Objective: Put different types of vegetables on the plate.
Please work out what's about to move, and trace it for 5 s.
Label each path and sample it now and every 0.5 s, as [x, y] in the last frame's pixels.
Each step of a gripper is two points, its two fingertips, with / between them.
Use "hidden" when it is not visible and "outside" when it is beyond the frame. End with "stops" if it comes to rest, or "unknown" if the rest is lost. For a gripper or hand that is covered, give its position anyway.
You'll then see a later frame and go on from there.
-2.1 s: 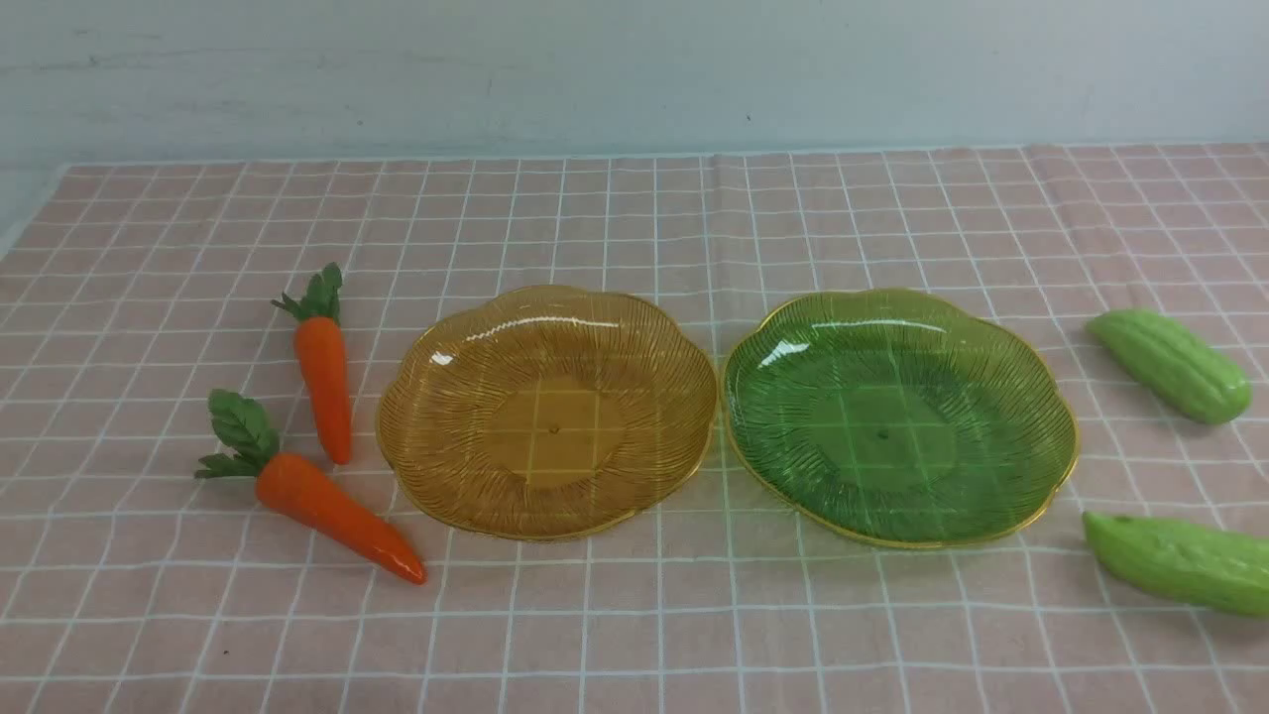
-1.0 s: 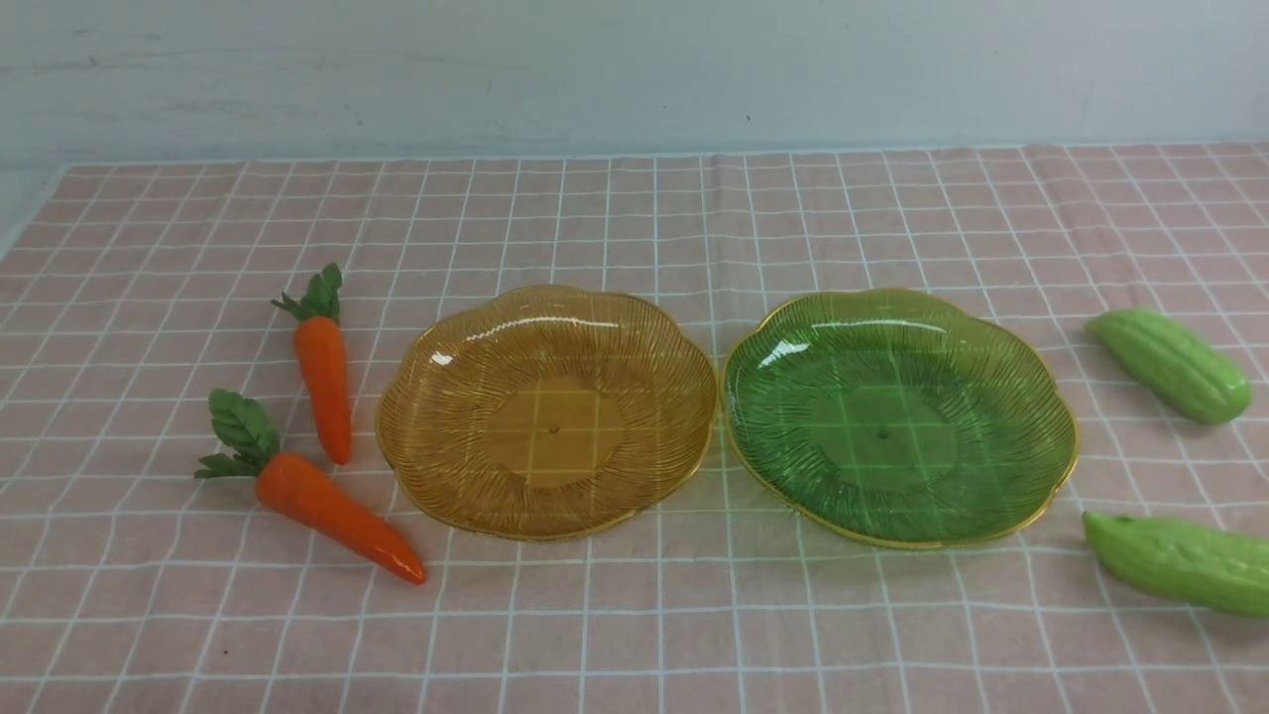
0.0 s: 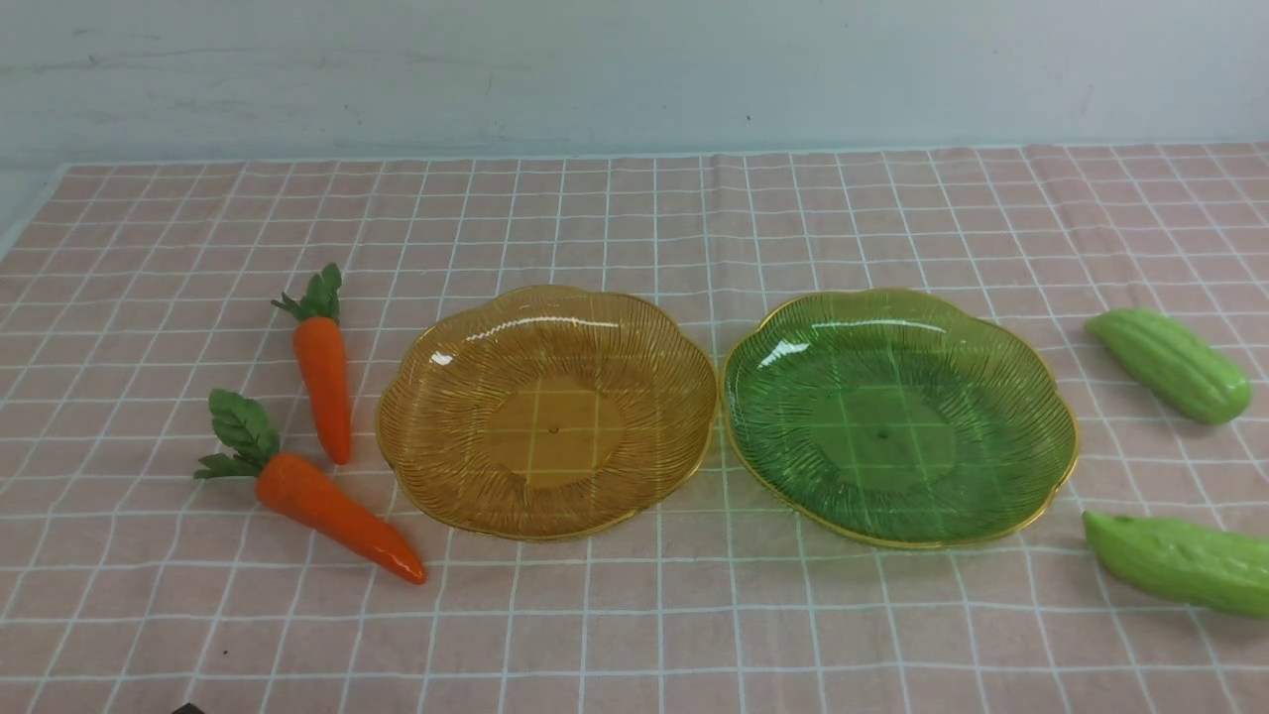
green toy gourd: [1190, 563] [1190, 563] [1190, 563] [1190, 563] [1179, 543] [1128, 441] [1051, 366] [907, 398] [904, 413] stops
robot's left gripper: outside [144, 664]/[144, 663] outside outside outside outside stops
robot's right gripper: outside outside outside [1165, 534]/[1244, 528] [1145, 570]/[1221, 526] [1172, 624]/[1226, 573] [982, 337]/[1039, 337] [856, 398]/[914, 393] [949, 329]/[1036, 290] [1138, 294]/[1244, 263] [1110, 394]/[1190, 377]

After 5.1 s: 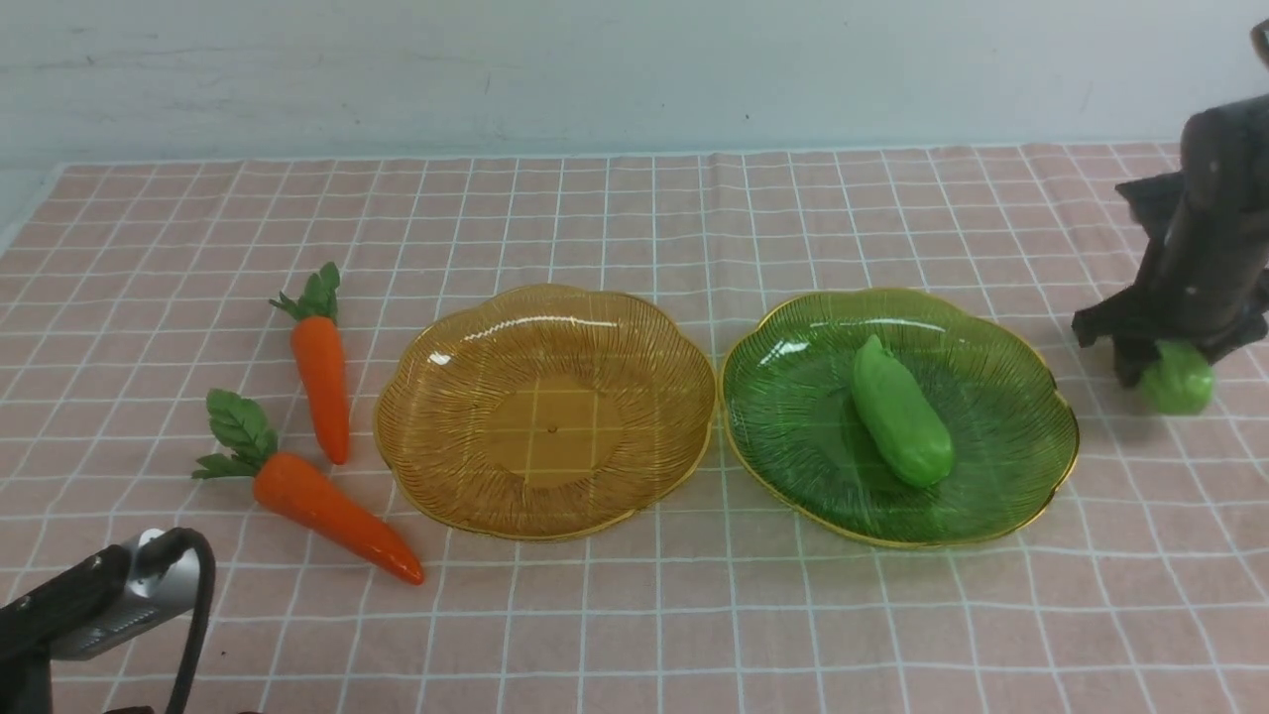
orange toy carrot: [313, 494] [313, 494] [313, 494] [313, 494] [312, 498] [294, 459] [428, 373] [561, 363] [565, 393] stops
orange toy carrot: [321, 363] [321, 363] [321, 363] [321, 363] [321, 363] [321, 363] [321, 363] [321, 363] [321, 363] [323, 333] [343, 296]
green toy gourd: [1162, 357] [1023, 317] [968, 418] stops
robot's left gripper: outside outside [157, 661]/[222, 634] [184, 543]/[270, 501] [287, 513]/[348, 463] [305, 515]/[326, 499] [334, 351]/[358, 343] [536, 325]/[597, 310] [248, 282]/[333, 258] [291, 380]/[334, 367] [415, 321]/[443, 314]
robot's right gripper: [1116, 393]/[1181, 379] [1011, 305]/[1067, 310] [928, 403]/[1018, 397] [1014, 382]/[1119, 382] [1065, 431]/[1159, 428] [1065, 431]/[1159, 427] [1060, 431]/[1152, 428] [1060, 433]/[1151, 426] [1059, 433]/[1150, 426] [1057, 428]/[1148, 421] [1058, 419]/[1140, 412]

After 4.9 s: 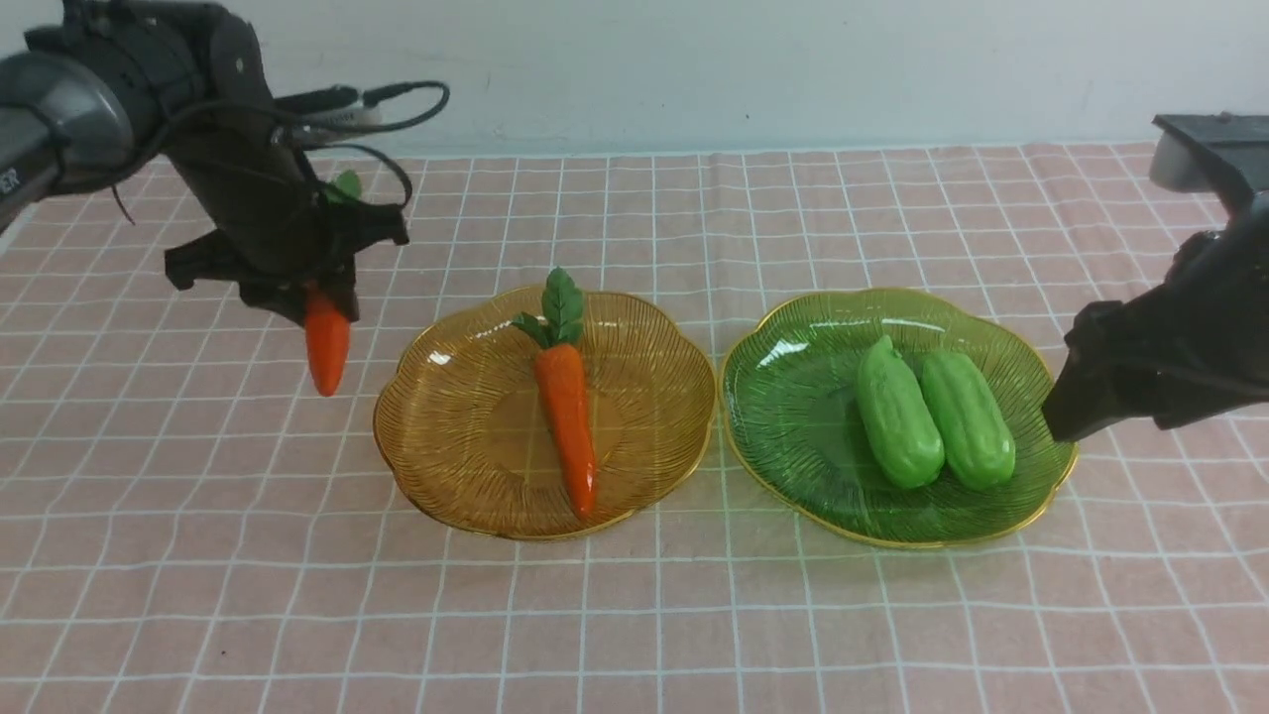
orange toy carrot: [327, 286] [444, 362] [514, 409] stops
robot's left gripper: [368, 302]/[396, 295] [472, 379]/[541, 372] [510, 310]/[510, 310] [508, 314]/[508, 314] [473, 178]/[473, 178] [234, 283]/[234, 283] [194, 577]/[194, 577] [243, 566]/[243, 566] [171, 621]/[171, 621] outside outside
robot's right gripper: [1055, 418]/[1143, 410] [1252, 353]/[1252, 353] outside outside outside outside stops

